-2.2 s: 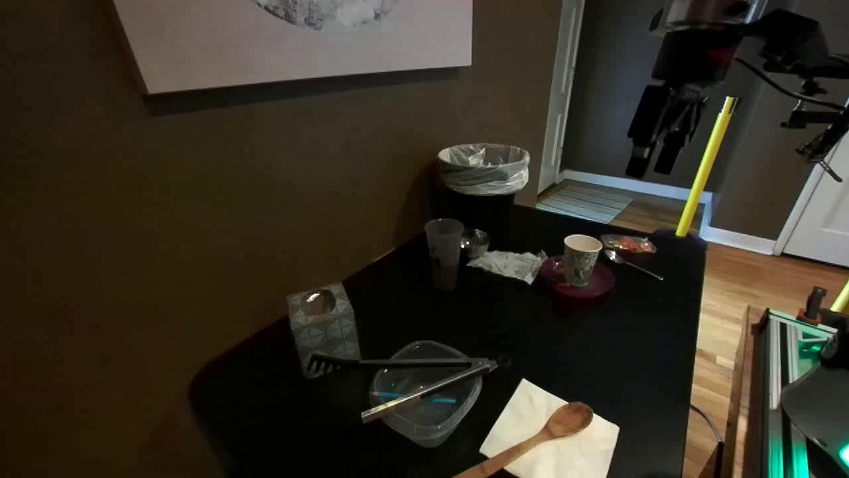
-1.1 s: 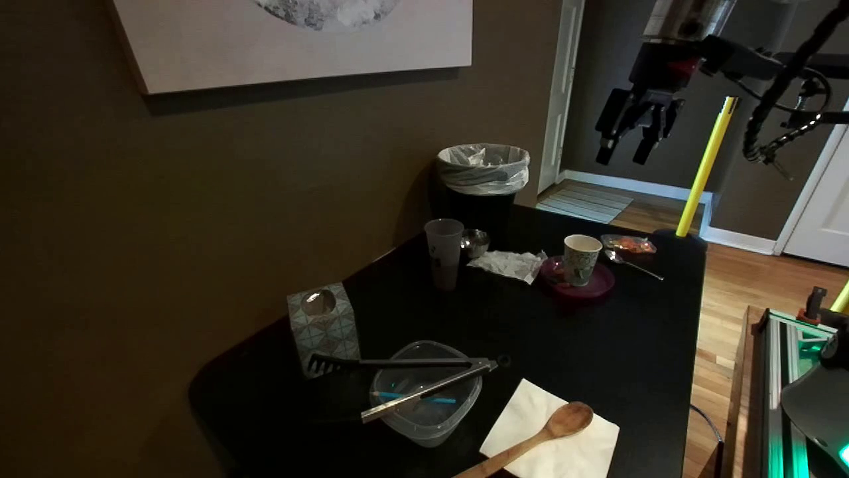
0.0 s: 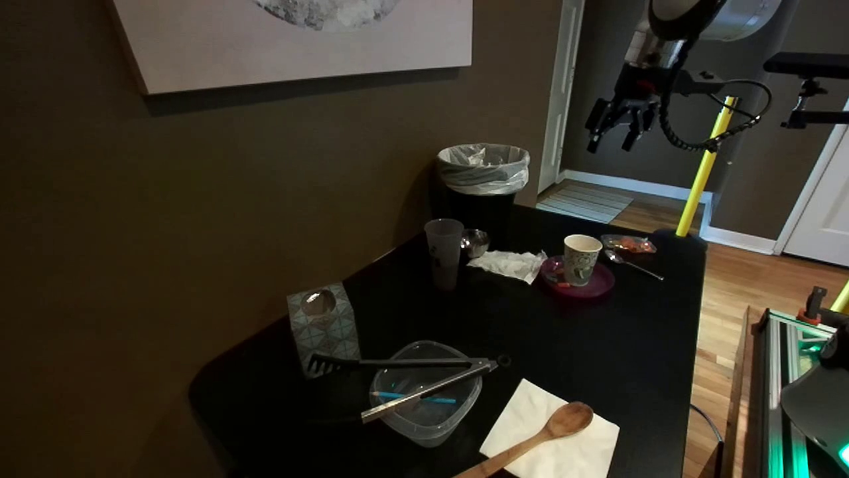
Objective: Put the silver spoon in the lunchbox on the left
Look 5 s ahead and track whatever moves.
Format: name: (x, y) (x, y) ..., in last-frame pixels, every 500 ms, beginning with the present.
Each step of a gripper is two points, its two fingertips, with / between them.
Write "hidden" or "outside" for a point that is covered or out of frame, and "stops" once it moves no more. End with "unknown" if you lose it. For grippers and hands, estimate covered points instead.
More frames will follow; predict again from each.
silver spoon: (633, 264) (633, 264) (633, 264) (633, 264) (633, 264) (633, 264) (633, 264) (633, 264) (633, 263) (634, 250) (634, 232)
gripper: (624, 150)/(593, 152) (648, 163)/(623, 170) (661, 190)/(638, 199) (653, 205)/(635, 214) (652, 237)/(633, 247) (642, 241)/(626, 252) (634, 243)/(620, 255) (636, 254)/(623, 265) (630, 260)/(625, 264) (632, 256)/(631, 257) (628, 230)/(626, 231)

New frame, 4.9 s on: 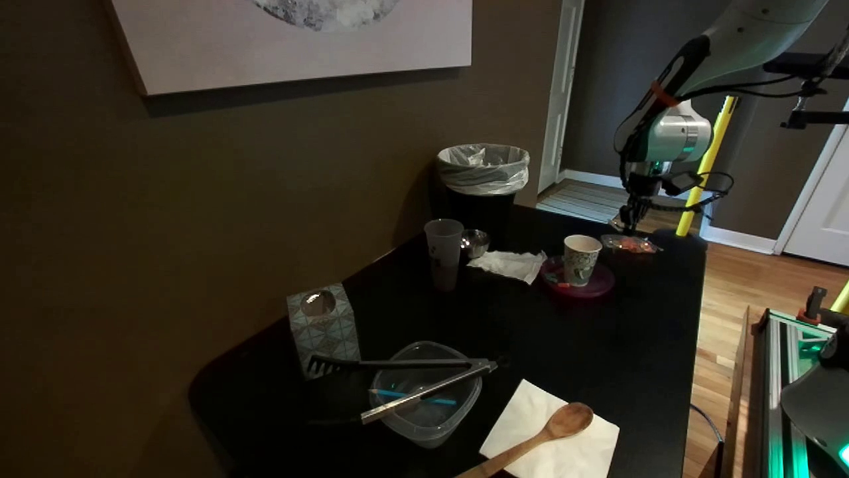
silver spoon: (635, 234) (625, 219) (619, 215) (601, 215) (574, 217) (546, 220) (476, 238) (430, 263) (402, 293) (373, 322) (367, 349)
gripper: (629, 234)/(628, 235) (619, 217)/(618, 218) (620, 215)/(619, 215) (581, 207)/(581, 208) (554, 219)/(555, 221) (541, 220)/(543, 222) (459, 229)/(462, 231) (431, 251)/(434, 254) (416, 289)/(419, 292) (368, 324)/(370, 329) (361, 352)/(363, 357)

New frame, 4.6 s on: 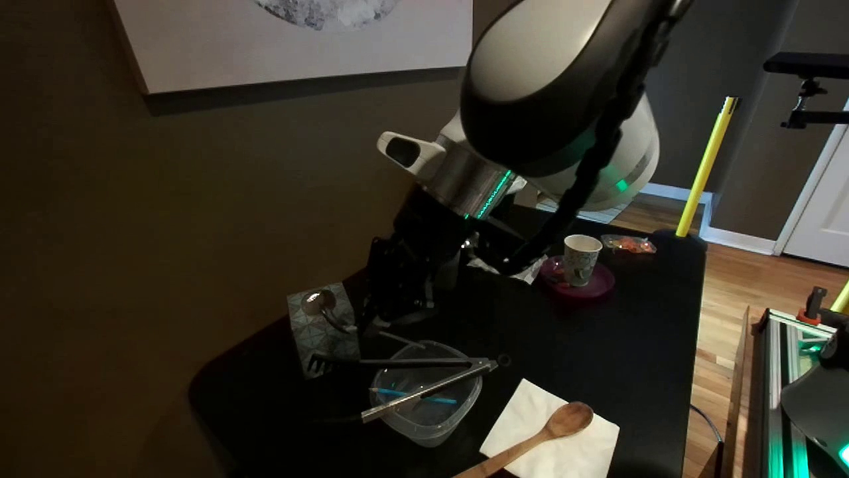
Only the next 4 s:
silver spoon: (367, 328) (367, 354) (360, 356) (351, 356) (349, 359) (363, 370) (375, 372) (392, 383) (410, 394)
gripper: (363, 329)/(365, 334) (362, 356)/(364, 360) (357, 341)/(358, 346) (344, 342)/(344, 347) (339, 359)/(339, 364) (350, 366)/(349, 371) (363, 367)/(363, 371) (381, 375)/(381, 382) (381, 359)/(385, 390)

